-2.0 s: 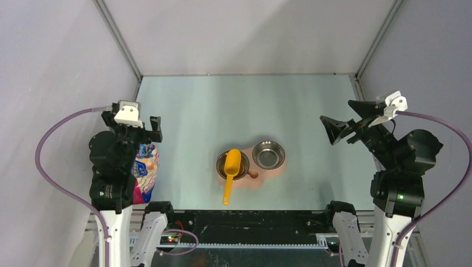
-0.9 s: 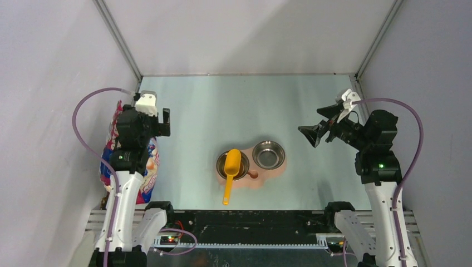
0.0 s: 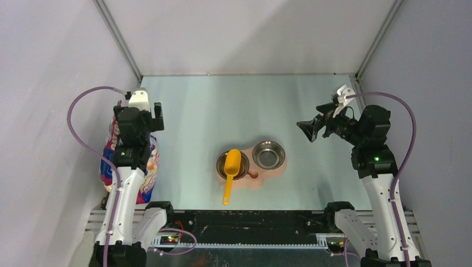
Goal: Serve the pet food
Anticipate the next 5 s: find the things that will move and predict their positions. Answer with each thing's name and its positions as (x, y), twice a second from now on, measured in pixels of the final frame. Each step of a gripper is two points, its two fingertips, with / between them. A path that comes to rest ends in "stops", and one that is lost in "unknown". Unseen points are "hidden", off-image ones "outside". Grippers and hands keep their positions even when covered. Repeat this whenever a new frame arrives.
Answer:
pink double pet bowl: (251, 164) (251, 164) (251, 164) (251, 164) (251, 164) (253, 161) (265, 145) (279, 128) (295, 113) (310, 109) (312, 109)
yellow scoop: (232, 173) (232, 173) (232, 173) (232, 173) (232, 172) (233, 168) (245, 146) (261, 128) (277, 113) (292, 109) (294, 109)
robot's left gripper: (129, 117)/(154, 115) (113, 112)/(142, 108) (126, 127)/(152, 125) (130, 126)/(156, 126) stops
robot's right gripper: (297, 122)/(315, 107) (291, 123)/(308, 109) (260, 166)/(264, 149) (262, 189)/(258, 175) (256, 189)/(252, 177) (256, 181)/(254, 175) (265, 163)/(265, 158) (279, 144)/(279, 139) (296, 128)/(296, 123) (312, 127)/(313, 117) (315, 123)/(320, 107)

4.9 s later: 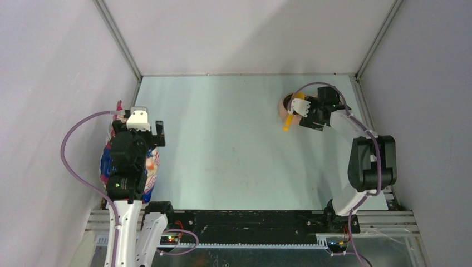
colorful pet food bag: (131, 159) (131, 159) (131, 159) (131, 159) (131, 159) (130, 158) (129, 158) (132, 155) (138, 147) (143, 137) (144, 135)
robot's left gripper: (133, 125)/(159, 126) (94, 120)/(125, 115) (68, 135)/(101, 128) (85, 161)/(118, 154) (82, 182)/(115, 171) (90, 184)/(120, 177) (99, 188)/(125, 183) (99, 182)/(125, 177) (109, 164)/(134, 164) (131, 142)/(153, 145) (132, 139)/(156, 143)
robot's right gripper: (315, 124)/(319, 108) (298, 119)/(310, 100) (280, 152)/(287, 128) (274, 158)/(277, 134) (273, 161)/(277, 138) (274, 163)/(277, 139) (273, 163)/(277, 140) (272, 163)/(276, 140) (273, 162)/(276, 139) (275, 159)/(280, 136) (278, 155)/(284, 134)

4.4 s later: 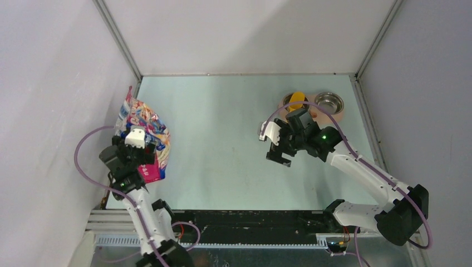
colorful pet food bag: (143, 137) (144, 135) (144, 134) (145, 133) (145, 133) (145, 132) (150, 123) (165, 107) stops
robot's left gripper: (129, 145)/(152, 148) (132, 137)/(156, 141) (113, 168)/(140, 168) (94, 195)/(119, 186) (95, 166)/(118, 159) (95, 165)/(117, 157) (99, 149)/(120, 144) (116, 125)/(135, 123) (109, 129)/(128, 122) (112, 114)/(130, 106) (124, 108)/(141, 101)
robot's right gripper: (275, 159)/(279, 137) (278, 156)/(284, 134) (278, 158)/(284, 136) (277, 159)/(282, 137) (275, 160)/(280, 138) (245, 136)/(251, 116) (230, 133)/(237, 116) (227, 113)/(237, 102) (230, 113)/(240, 104) (233, 115)/(243, 107) (235, 116)/(245, 107)

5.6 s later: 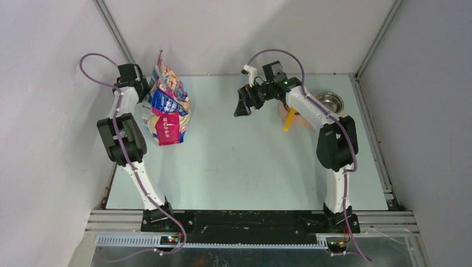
colorful pet food bag: (167, 105) (175, 103) (201, 109) (209, 116) stops
robot's left gripper: (131, 105)/(148, 100) (148, 95)/(164, 93) (190, 91)/(205, 93) (211, 98)/(225, 103) (161, 84)/(182, 87) (147, 107)/(169, 105) (148, 107)/(165, 99) (158, 104)/(170, 94) (162, 104)/(171, 90) (169, 96)/(176, 82) (171, 98)/(177, 88)
robot's right gripper: (235, 115)/(245, 107) (234, 114)/(244, 106) (247, 105)/(257, 99) (259, 108)/(271, 101) (249, 98)/(261, 79) (226, 71)/(240, 46) (208, 81)/(219, 58) (200, 89)/(212, 67) (190, 86)/(202, 64) (188, 96)/(198, 75) (188, 92)/(201, 72)

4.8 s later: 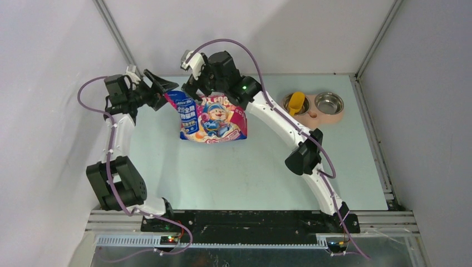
robot's left gripper: (172, 98)/(178, 85) (171, 101)/(177, 92) (172, 104)/(180, 96) (171, 106)/(181, 98) (170, 110)/(182, 102) (162, 107)/(172, 97) stops
robot's right gripper: (187, 94)/(198, 74) (189, 94)/(200, 75) (186, 102)/(196, 83) (187, 99)/(198, 80) (189, 96)/(201, 78) stops

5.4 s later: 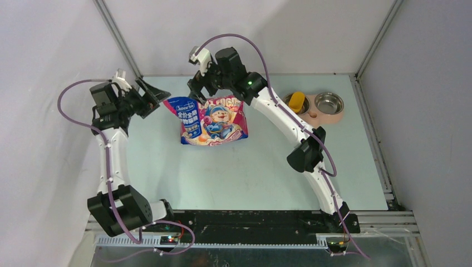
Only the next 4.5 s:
robot's right gripper: (190, 96)/(202, 78) (191, 95)/(202, 77) (191, 95)/(202, 77) (191, 96)/(202, 78) (191, 96)/(203, 78) (191, 96)/(203, 78) (193, 96)/(202, 75) (187, 95)/(193, 70) (184, 89)/(191, 64) (182, 98)/(187, 73)

